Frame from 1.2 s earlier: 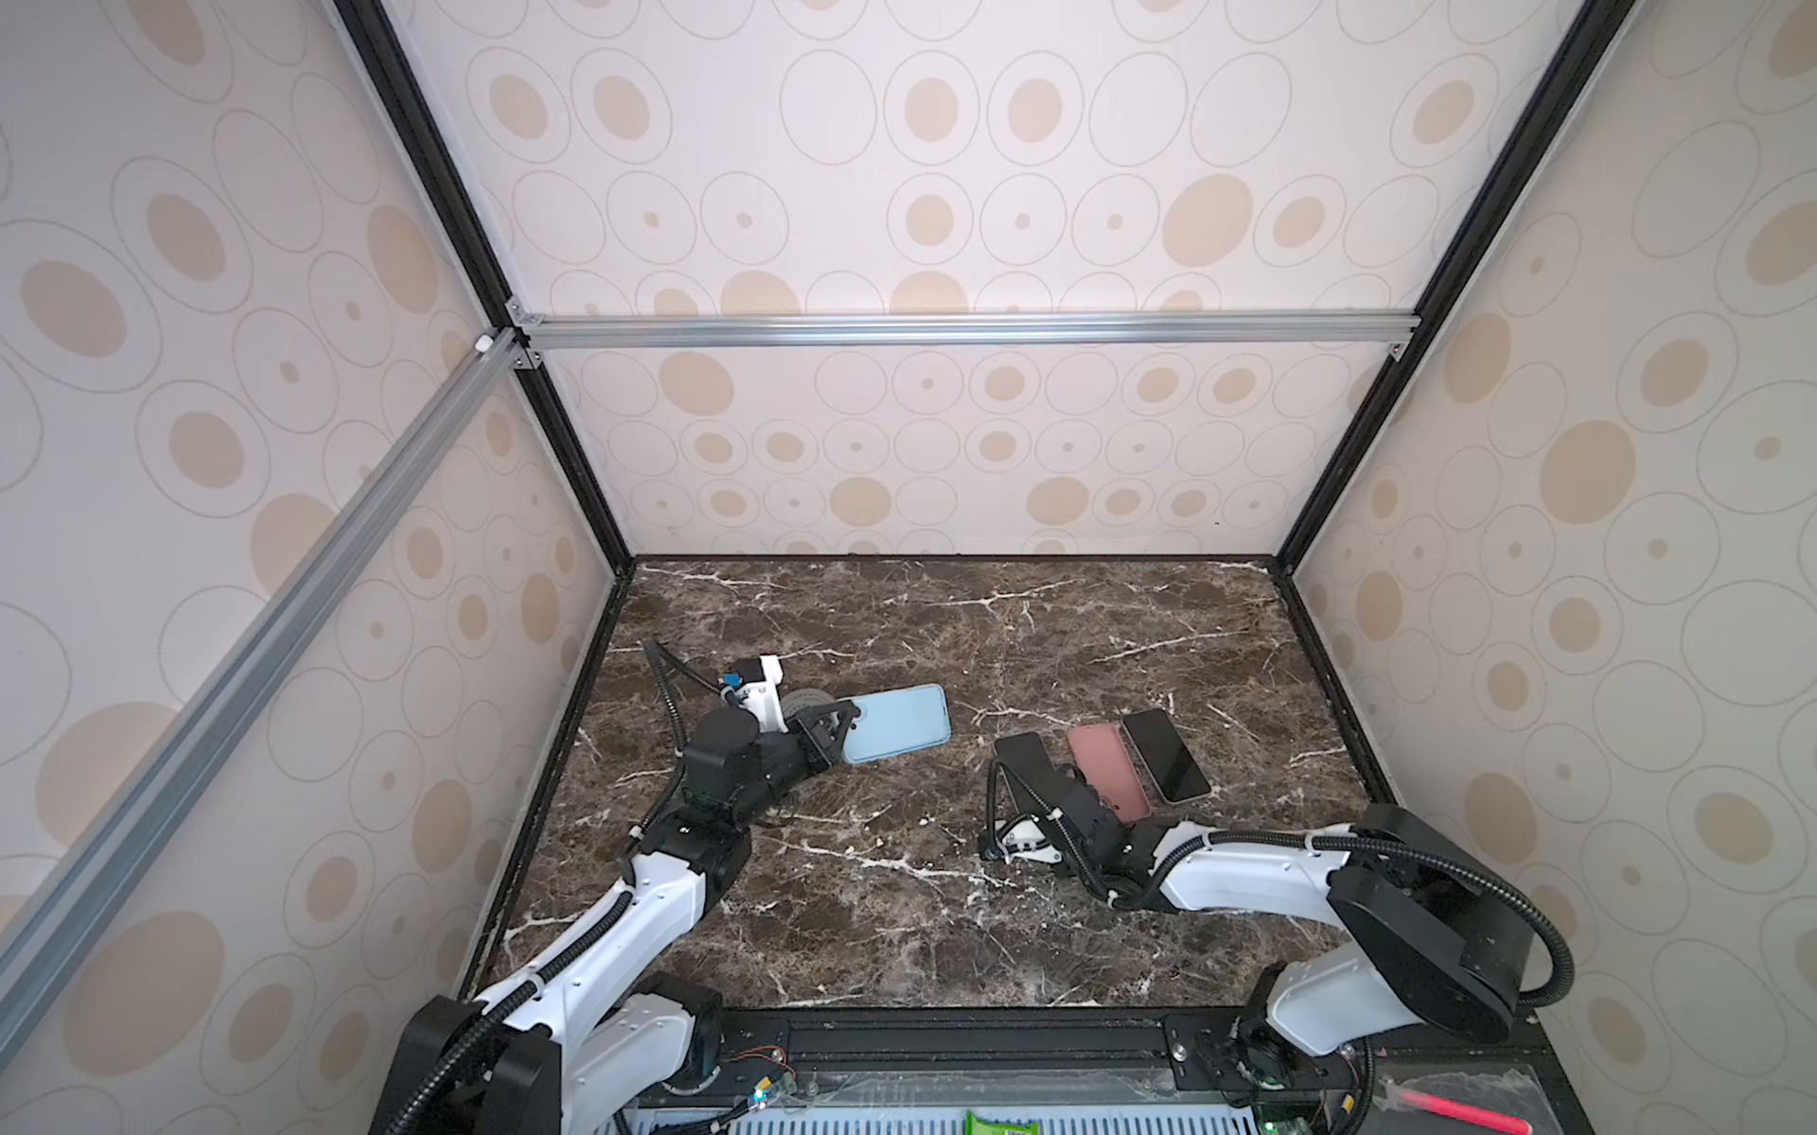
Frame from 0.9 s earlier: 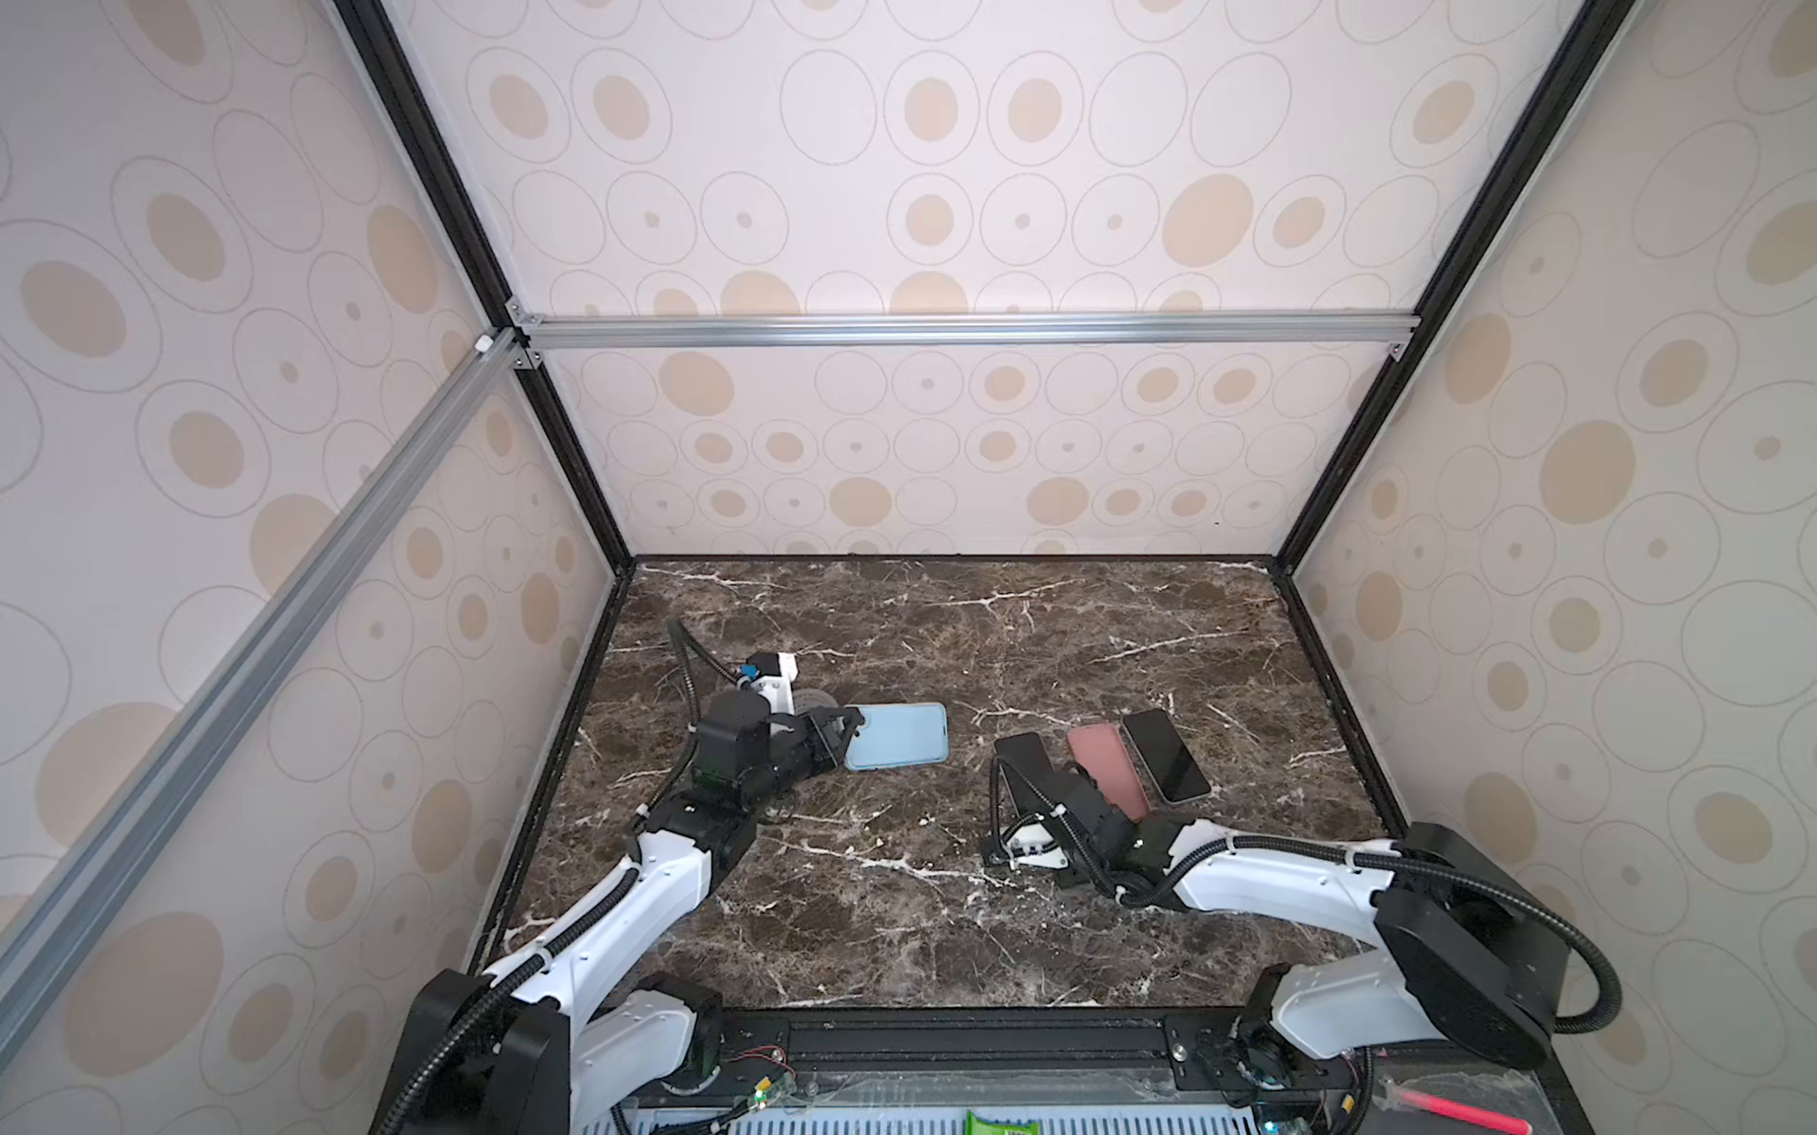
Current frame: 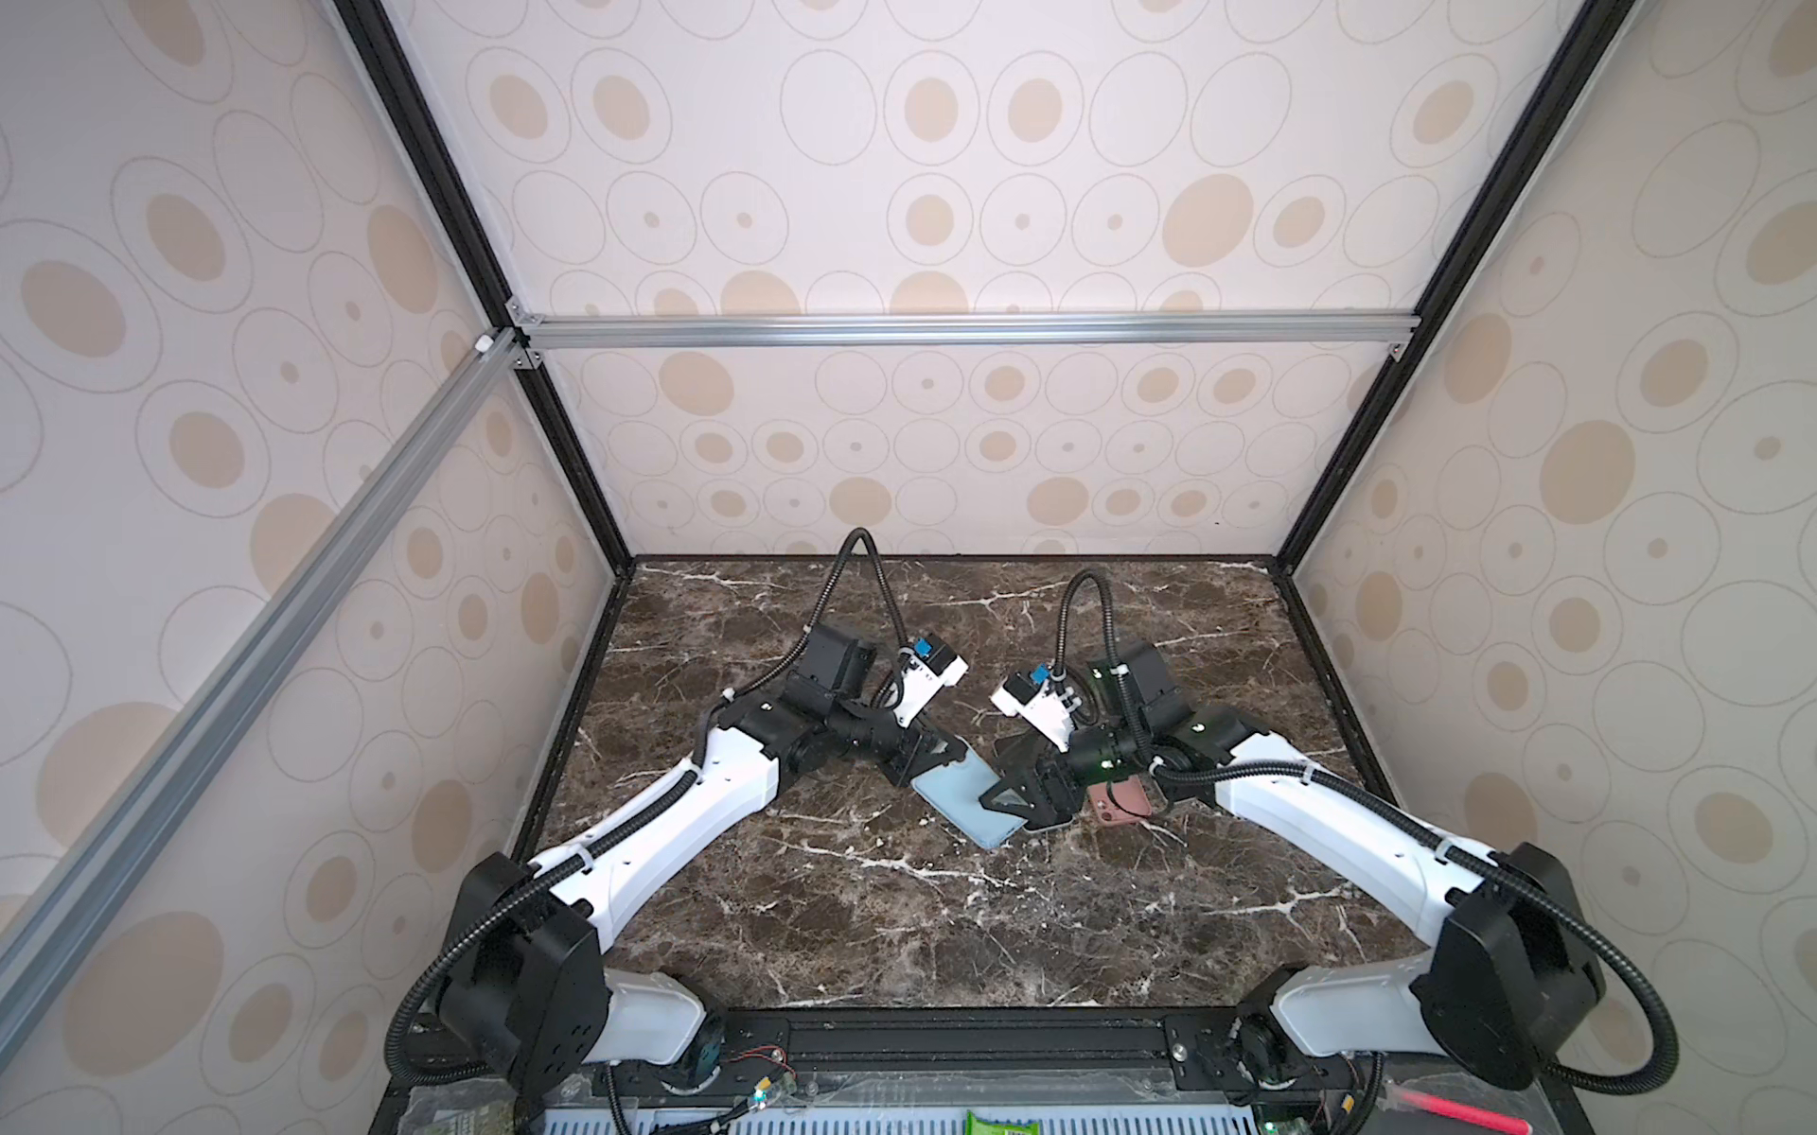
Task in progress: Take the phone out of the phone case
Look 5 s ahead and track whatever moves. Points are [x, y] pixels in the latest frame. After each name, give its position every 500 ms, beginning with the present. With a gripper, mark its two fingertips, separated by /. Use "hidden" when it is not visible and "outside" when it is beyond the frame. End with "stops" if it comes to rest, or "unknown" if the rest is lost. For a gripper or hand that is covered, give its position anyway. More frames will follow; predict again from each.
left gripper: [962, 749]/[948, 766] [971, 746]/[957, 763] [977, 746]/[951, 763] [916, 701]/[901, 746] [848, 706]/[849, 758] [777, 732]/[796, 784] [739, 754]/[765, 784] [740, 754]/[771, 770] [738, 721]/[764, 746] stops
right gripper: [982, 800]/[1022, 826] [968, 792]/[996, 806] [971, 786]/[991, 800] [977, 784]/[987, 799] [962, 782]/[972, 797] [1050, 729]/[1053, 760] [1135, 724]/[1138, 752] [1155, 743]/[1158, 772] [1155, 729]/[1158, 758] stops

